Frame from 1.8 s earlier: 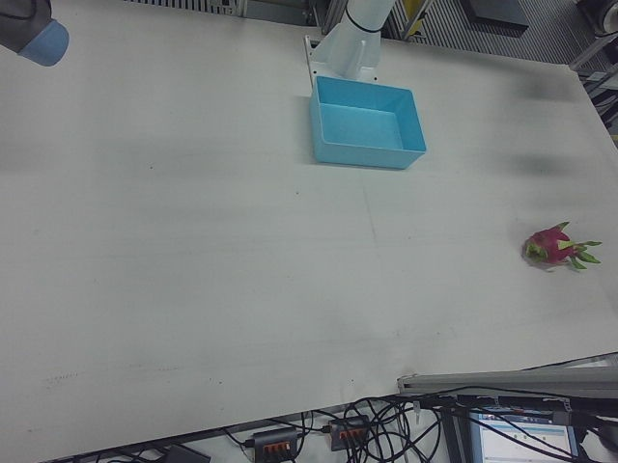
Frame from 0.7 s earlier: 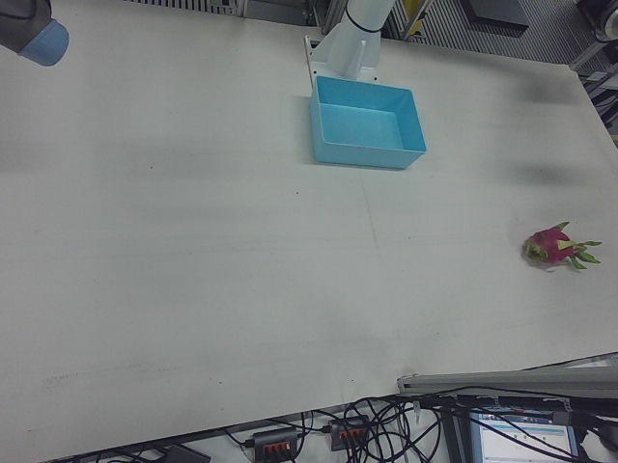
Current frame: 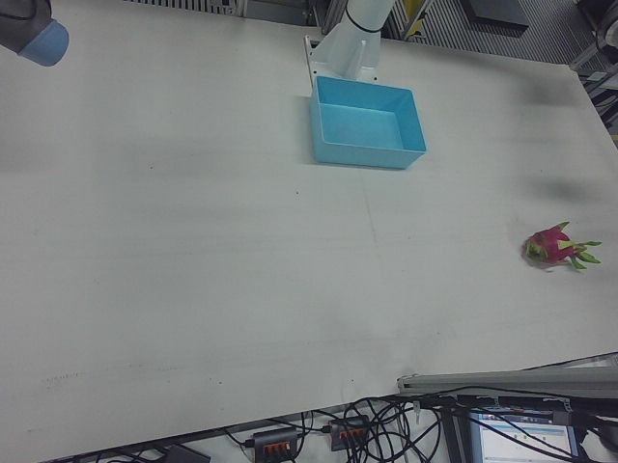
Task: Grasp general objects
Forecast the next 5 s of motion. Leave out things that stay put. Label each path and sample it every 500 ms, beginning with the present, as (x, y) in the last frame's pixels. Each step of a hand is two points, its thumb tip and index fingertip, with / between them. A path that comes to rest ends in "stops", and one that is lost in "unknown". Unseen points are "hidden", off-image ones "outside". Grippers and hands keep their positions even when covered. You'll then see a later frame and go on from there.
white robot hand: outside outside outside outside outside (561, 198)/(602, 276) (559, 200)/(599, 276) (554, 203)/(593, 276) (549, 207)/(587, 276) (539, 207)/(577, 275) (529, 208)/(566, 273)

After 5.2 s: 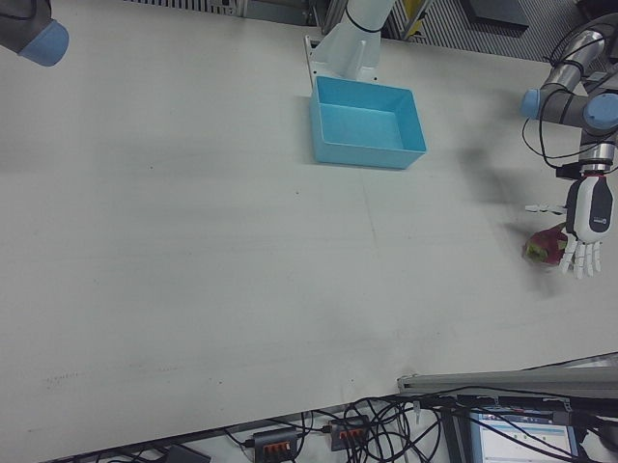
pink dragon fruit: (556, 246) (556, 246) (556, 246) (556, 246) (556, 246) (556, 245) (556, 244) (555, 242) (555, 241) (571, 228) (594, 211)
white robot hand: (525, 208)/(562, 272) (525, 212)/(561, 275) (524, 216)/(559, 279) (523, 220)/(558, 283) (522, 224)/(557, 284) (524, 226)/(554, 279) (525, 228)/(552, 273) (526, 228)/(550, 266) (526, 228)/(549, 260) (545, 213)/(567, 245) (570, 192)/(594, 227)

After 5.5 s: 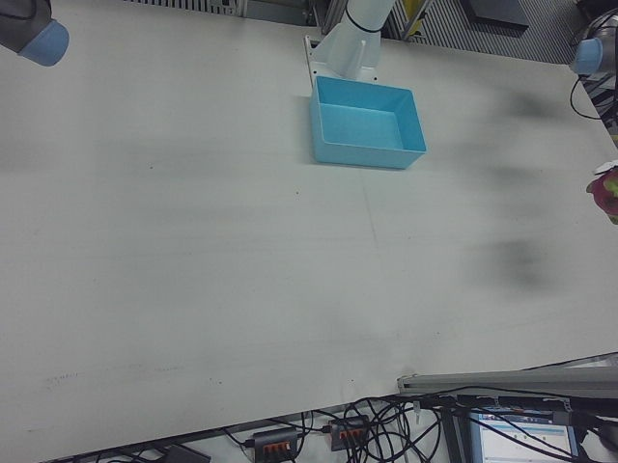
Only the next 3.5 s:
pink dragon fruit: (615, 195) (599, 178) (550, 149) (440, 98) (410, 85) (400, 86) (390, 98) (377, 118)
white robot hand: (594, 173)/(616, 210) (585, 142)/(595, 195) (545, 106)/(539, 165) (446, 59)/(419, 110) (417, 47)/(390, 96) (411, 43)/(381, 92) stops

